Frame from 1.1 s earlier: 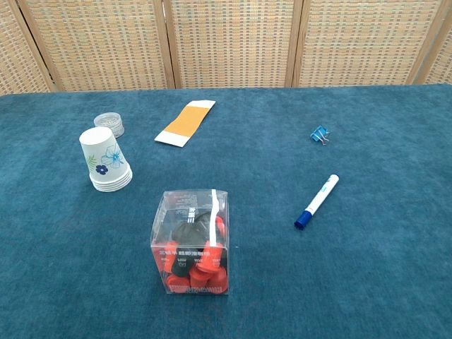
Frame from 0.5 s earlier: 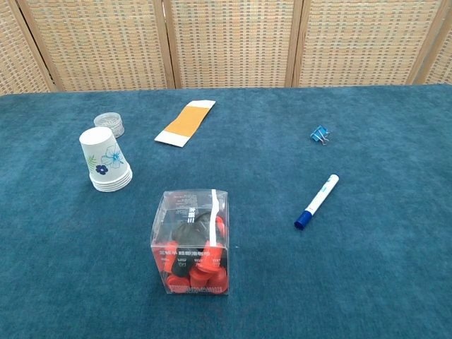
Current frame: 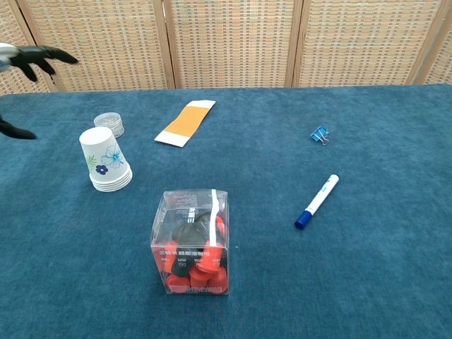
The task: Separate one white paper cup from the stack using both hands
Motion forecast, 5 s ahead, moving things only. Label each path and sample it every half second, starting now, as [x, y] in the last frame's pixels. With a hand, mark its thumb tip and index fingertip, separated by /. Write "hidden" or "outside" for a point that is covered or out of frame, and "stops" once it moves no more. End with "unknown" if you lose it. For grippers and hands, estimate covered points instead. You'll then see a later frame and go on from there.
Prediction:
white paper cup with flower print: [104, 156] [104, 156] [105, 155] [109, 130] [157, 78] [226, 58] [257, 71] [264, 78] [268, 80] [272, 80] [263, 80]
stack of white paper cups: [107, 162] [107, 162] [107, 161] [114, 137] [168, 83] [240, 60] [272, 73] [281, 79] [285, 77] [289, 74] [301, 73]
left robot hand: [35, 137]/[77, 61] [76, 159]/[108, 112] [90, 160]/[110, 126] [95, 135]/[106, 104] [140, 80]/[142, 55] [208, 56]/[205, 41] [242, 68]/[236, 58] [251, 81]/[245, 71] [255, 88]/[249, 78] [259, 91]/[251, 83] [248, 91]/[241, 83]
right robot hand: outside outside outside outside outside [405, 78]/[363, 15] [362, 84]/[322, 29] [313, 78]/[278, 38] [301, 62]/[280, 39] [300, 53]/[295, 48] [314, 52]/[308, 46]

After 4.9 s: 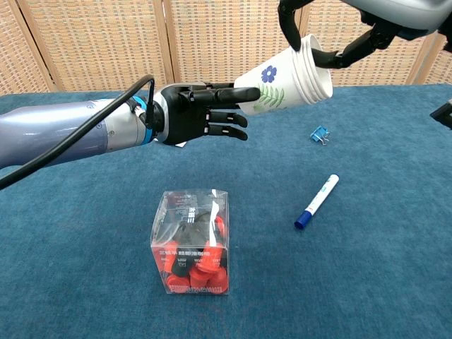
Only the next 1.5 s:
white paper cup with flower print: [273, 83] [194, 66] [117, 107] [90, 157]
stack of white paper cups: [291, 76] [363, 55] [414, 100] [417, 160]
left robot hand: [259, 93]/[251, 85] [177, 76]/[173, 66] [100, 112]/[109, 86] [76, 162]/[92, 133]
right robot hand: [302, 55]/[297, 49] [388, 30]/[383, 24] [425, 81]/[420, 81] [415, 148]/[410, 148]

